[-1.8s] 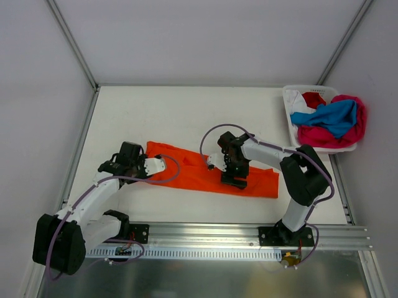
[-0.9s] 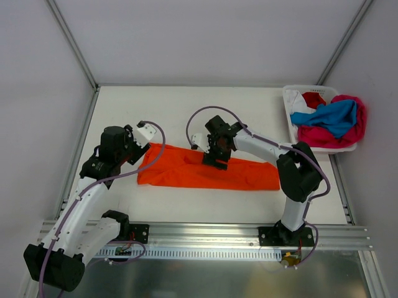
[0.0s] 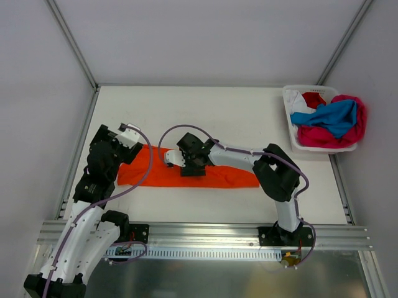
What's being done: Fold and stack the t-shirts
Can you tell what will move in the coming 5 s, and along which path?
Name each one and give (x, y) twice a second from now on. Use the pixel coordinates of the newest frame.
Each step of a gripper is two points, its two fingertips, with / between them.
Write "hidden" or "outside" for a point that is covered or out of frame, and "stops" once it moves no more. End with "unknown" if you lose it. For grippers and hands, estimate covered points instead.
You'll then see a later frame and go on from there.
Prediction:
robot's left gripper: (104, 131)/(128, 143) (109, 136)/(132, 149) (129, 154)/(146, 169) (130, 156)/(148, 172) stops
robot's right gripper: (198, 171)/(197, 156) (199, 157)/(203, 141) (234, 169)/(242, 157) (251, 176)/(260, 167) (247, 169)/(256, 161) (241, 160)/(249, 152) (240, 159)/(246, 153) (241, 164)/(246, 158) (243, 163)/(243, 163) (240, 168)/(240, 168) (242, 184)/(242, 184)

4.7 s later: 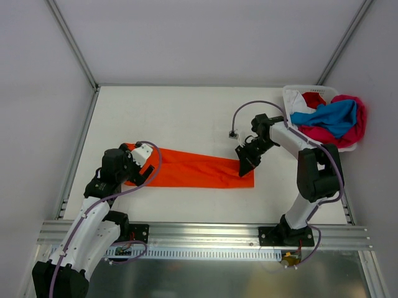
orange t-shirt: (185, 169) (185, 170) (185, 170) (184, 171) (182, 171) (182, 171) (189, 171) (197, 169) (198, 169) (198, 169) (199, 166)
robot's left gripper: (128, 158)/(145, 172) (128, 158)/(146, 172) (132, 155)/(147, 170) (146, 140)/(158, 156) (156, 151)/(157, 154) (152, 152)/(153, 153) (150, 151)/(152, 154) (149, 151)/(154, 159) (147, 149)/(155, 161) (150, 154)/(158, 169) (149, 149)/(157, 164)
robot's right gripper: (240, 175)/(240, 175) (241, 181)/(241, 181) (242, 181)/(242, 180) (245, 175)/(245, 175) (245, 167)/(245, 167) (246, 167)/(246, 167) (256, 166)/(256, 166) (264, 165)/(268, 161) (274, 169)/(285, 157) (266, 163)/(278, 150) (254, 169)/(259, 153)

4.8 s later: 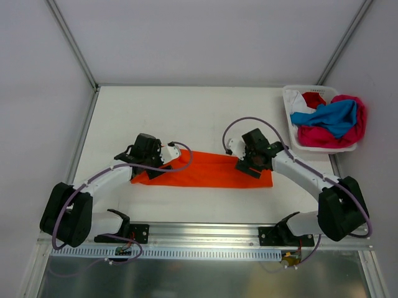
orange t-shirt: (198, 169) (201, 162) (198, 170) (193, 163) (189, 156) (195, 157) (194, 157) (192, 157) stops
robot's left gripper: (152, 154)/(159, 170) (147, 143)/(155, 159) (145, 128)/(154, 144) (155, 113)/(162, 129) (174, 105)/(178, 120) (198, 110)/(200, 126) (180, 102)/(185, 117) (177, 102)/(184, 120) (162, 62)/(177, 80) (107, 106)/(134, 120) (104, 138)/(129, 147)
robot's right gripper: (254, 171)/(261, 155) (252, 171)/(256, 155) (238, 193)/(236, 178) (223, 207)/(217, 193) (198, 210)/(190, 196) (187, 210)/(180, 196) (192, 209)/(186, 195) (196, 210)/(190, 195) (198, 207)/(191, 190) (204, 212)/(196, 194) (208, 217)/(199, 201)

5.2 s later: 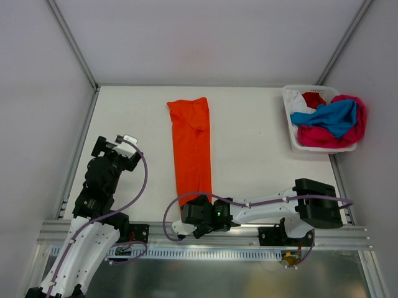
orange t-shirt: (192, 155) (192, 155) (192, 155) (192, 155) (192, 150) (190, 141) (189, 134) (187, 129) (193, 123) (197, 119) (199, 118)
robot's left gripper: (106, 139)/(130, 149) (104, 142)/(129, 150) (105, 142)/(129, 151) (105, 142)/(129, 151) (104, 142)/(129, 151) (105, 143)/(129, 151) (106, 143)/(130, 152) (108, 144)/(131, 153) (109, 145)/(133, 155) (111, 146)/(134, 156) (113, 147)/(135, 157)
robot's right gripper: (206, 216)/(198, 200) (196, 220)/(189, 204) (194, 218)/(186, 203) (194, 209)/(193, 208) (192, 196)/(192, 196) (197, 162)/(197, 162) (188, 141)/(188, 141) (179, 134)/(179, 134) (191, 132)/(191, 132) (198, 131)/(196, 119) (201, 127)/(199, 113)

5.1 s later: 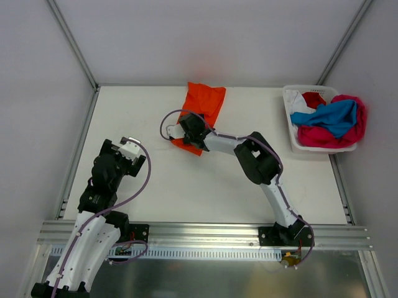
orange t-shirt: (199, 118) (203, 162) (204, 183) (204, 184) (204, 184) (202, 184) (200, 173) (196, 168) stops
robot's left gripper: (112, 147)/(135, 157) (113, 146)/(135, 158) (114, 149)/(136, 161) (116, 149)/(137, 162) (133, 153)/(150, 171) (115, 144)/(136, 159) (105, 141)/(129, 154) (114, 145)/(136, 158) (135, 153)/(152, 170) (162, 157)/(171, 173) (197, 162)/(202, 177)
robot's right gripper: (201, 131)/(199, 116) (201, 182)/(198, 165) (205, 196)/(201, 179) (209, 176)/(208, 157) (221, 153)/(226, 136) (224, 156)/(228, 139) (211, 136)/(212, 120) (195, 137)/(195, 122) (213, 115)/(223, 101) (244, 146)/(258, 135) (244, 148)/(258, 137)

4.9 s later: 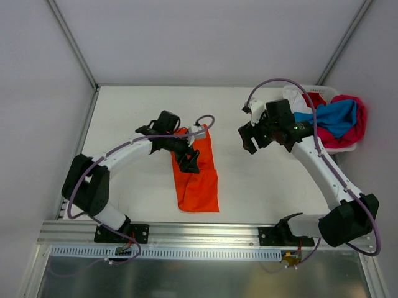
orange t-shirt: (195, 169) (195, 169) (195, 169) (194, 168) (188, 164) (185, 160) stops
robot's left gripper: (195, 155)/(200, 171) (191, 161)/(197, 177) (193, 169)/(195, 173) (193, 172)/(193, 172) (178, 161)/(178, 162) (171, 155)/(174, 161) (160, 137)/(171, 155) (185, 180)/(181, 203) (188, 182)/(184, 203) (185, 177)/(183, 197) (184, 183)/(181, 200)
robot's right gripper: (244, 147)/(258, 136) (244, 150)/(258, 139) (244, 150)/(258, 139) (245, 150)/(259, 139) (244, 151)/(258, 140) (243, 152)/(256, 141) (241, 153)/(255, 142) (242, 155)/(255, 144) (244, 155)/(258, 143) stops

